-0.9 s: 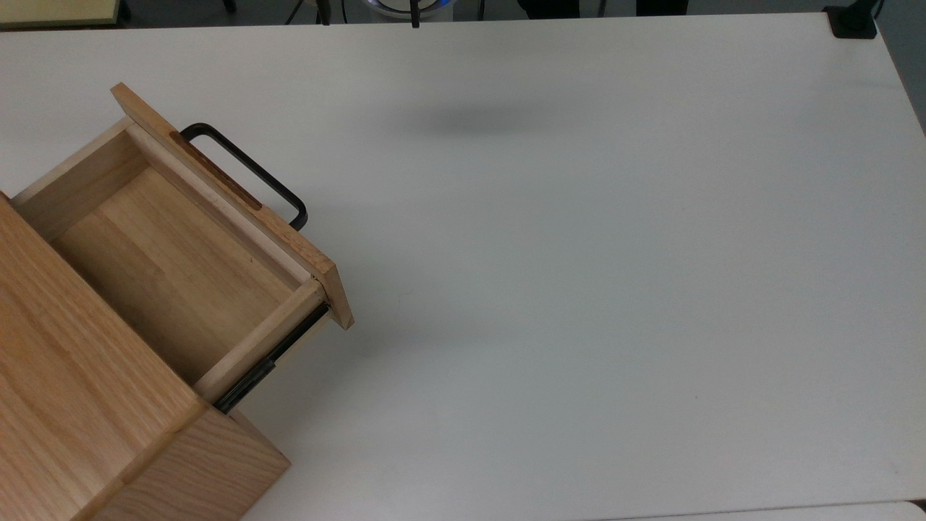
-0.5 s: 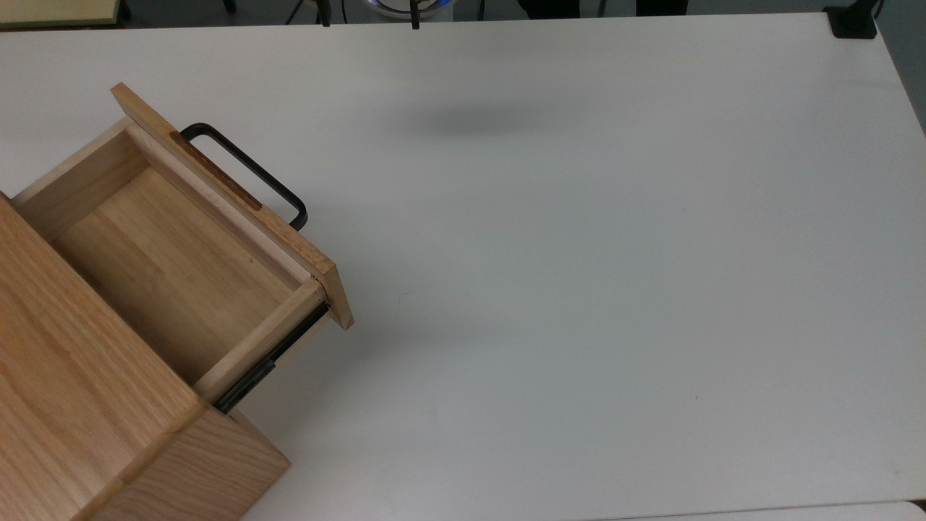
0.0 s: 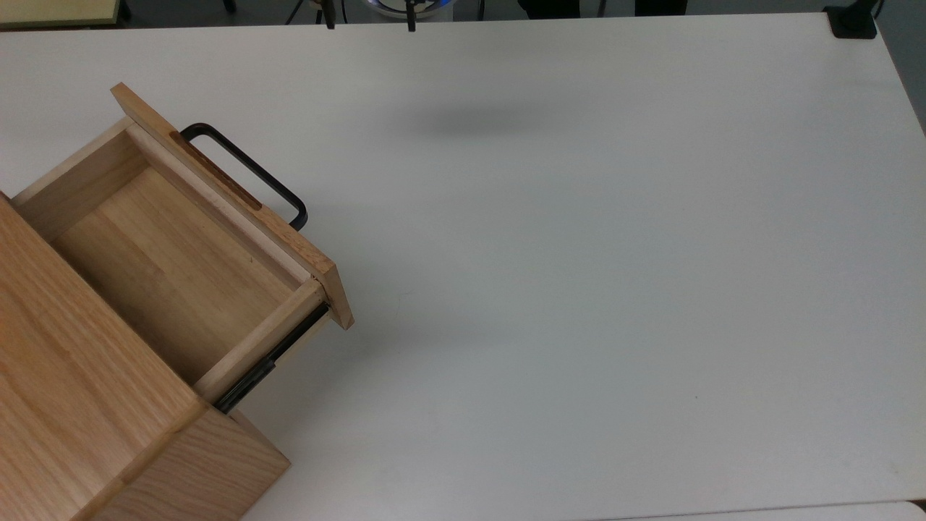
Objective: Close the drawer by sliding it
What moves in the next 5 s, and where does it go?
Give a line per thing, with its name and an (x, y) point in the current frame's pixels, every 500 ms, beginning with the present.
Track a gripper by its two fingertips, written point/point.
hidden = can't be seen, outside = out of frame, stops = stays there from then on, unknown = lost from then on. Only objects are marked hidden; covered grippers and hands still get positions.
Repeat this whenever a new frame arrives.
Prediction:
wooden drawer with black handle: (176, 252) (176, 252) (176, 252) (176, 252) (176, 252) (176, 252) (170, 258) (120, 297) (65, 342) (45, 357) (43, 359)
gripper: (337, 25)/(411, 28) (373, 36)/(382, 36) (378, 42)/(381, 42) (379, 87)/(381, 88) (361, 155)/(363, 156) (321, 195)/(323, 197) (279, 209)/(281, 211) (220, 220)/(222, 221) (163, 269)/(165, 271) (134, 281)/(136, 283) (161, 283)/(164, 285)

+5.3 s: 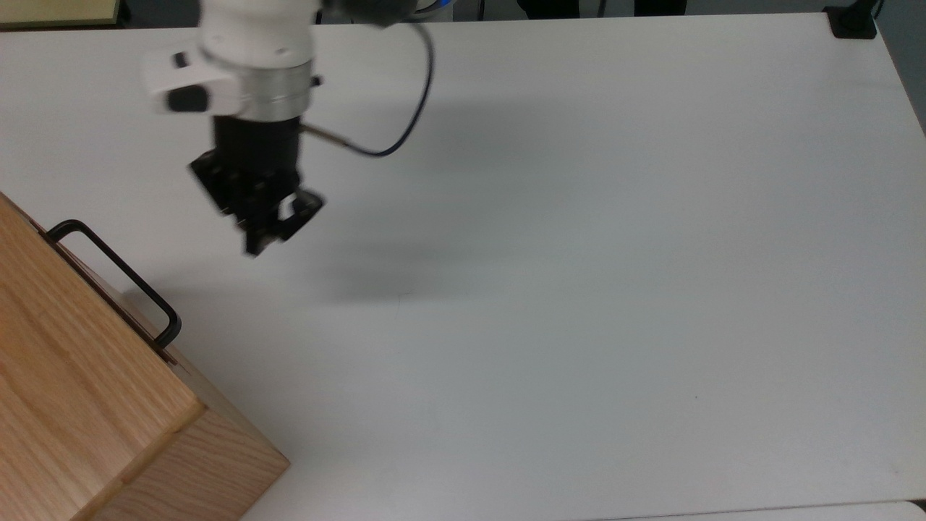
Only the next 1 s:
gripper: (252, 253)/(255, 255) (372, 143)/(375, 144) (399, 62)/(412, 62)

